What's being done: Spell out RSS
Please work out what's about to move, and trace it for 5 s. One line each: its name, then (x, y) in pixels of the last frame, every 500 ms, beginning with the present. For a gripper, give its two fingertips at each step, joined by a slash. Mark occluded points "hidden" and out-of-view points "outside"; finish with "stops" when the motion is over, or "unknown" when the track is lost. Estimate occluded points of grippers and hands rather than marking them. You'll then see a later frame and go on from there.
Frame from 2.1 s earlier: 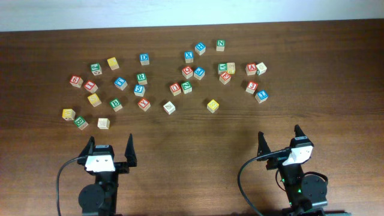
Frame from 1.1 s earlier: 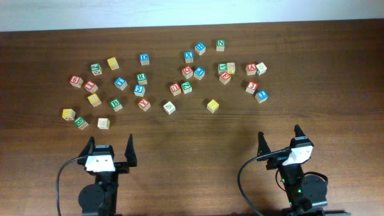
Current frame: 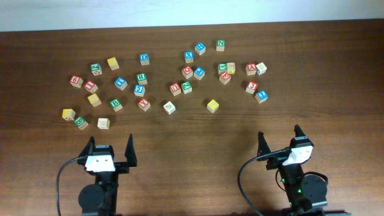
green R block: (142, 79) (142, 79) (142, 79) (142, 79) (142, 79) (142, 79) (142, 79) (142, 79) (142, 79) (141, 73) (141, 67)
robot's left gripper: (94, 138)/(127, 136) (94, 138)/(127, 136) (94, 138)/(127, 136) (94, 138)/(127, 136) (104, 135)/(136, 138) (97, 107)/(130, 110) (122, 73)/(149, 75) (129, 70)/(154, 68) (135, 79)/(150, 76) (139, 79)/(145, 78) (136, 75)/(142, 74)

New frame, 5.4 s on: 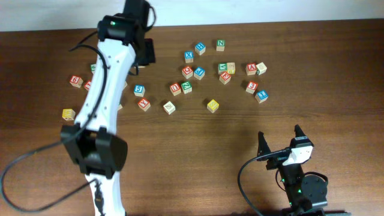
green R block: (140, 62) hidden hidden hidden hidden hidden (169, 131) stops
robot's left gripper: (137, 61)/(143, 61) (154, 113)/(160, 113) (165, 135)/(170, 134) (168, 130)/(173, 130) (162, 130)/(173, 130) (155, 106)/(184, 107) (40, 102)/(74, 82) (50, 108)/(77, 90) (76, 105)/(101, 94) (82, 103)/(100, 95) (93, 101)/(104, 97)

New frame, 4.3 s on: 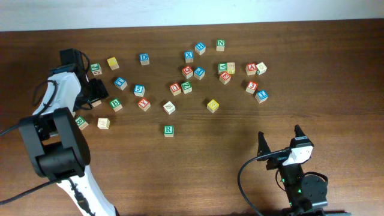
robot's left gripper: (80, 105)/(102, 96) (87, 103)/(102, 97) (95, 101)/(103, 98) (95, 99)/(100, 97) (131, 80)/(138, 80) (177, 122)/(182, 123) (180, 130)/(185, 130) (177, 130)/(182, 129) stops

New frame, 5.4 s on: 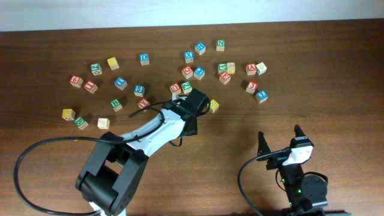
robot's left gripper: (175, 128)/(184, 127) (177, 121)/(186, 120) (177, 122)/(182, 122) (175, 123)/(181, 123) (184, 110)/(205, 118) (202, 128)/(202, 128) (196, 130)/(196, 130) (190, 125)/(190, 125) (189, 127)/(189, 127) stops

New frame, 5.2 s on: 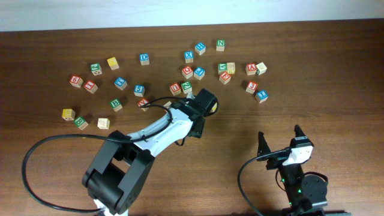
robot's left gripper: (185, 127)/(185, 127) (184, 125)/(184, 125) (183, 126)/(183, 126) (154, 98)/(189, 103) (99, 148)/(138, 154) (99, 158)/(137, 163) stops
robot's right gripper: (260, 132)/(291, 128) (260, 132)/(291, 128) (260, 132)/(291, 128) (260, 132)/(291, 128) (259, 132)/(289, 128) (239, 144)/(254, 139) (197, 97)/(223, 100) (194, 97)/(218, 105) (206, 96)/(224, 107) (209, 104)/(219, 110) (211, 108)/(214, 109)

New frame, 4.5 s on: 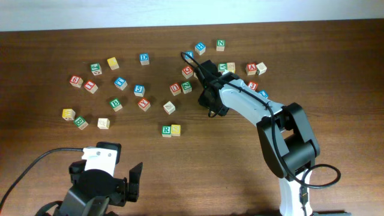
robot's right gripper: (209, 104)/(219, 110) (211, 108)/(214, 109) (193, 117)/(195, 117) (187, 129)/(188, 129) (186, 125)/(188, 125) (186, 129)/(188, 130) (185, 130)/(187, 130) (185, 130)/(187, 130) (182, 129)/(189, 130) (185, 120)/(192, 121) (171, 110)/(171, 110)

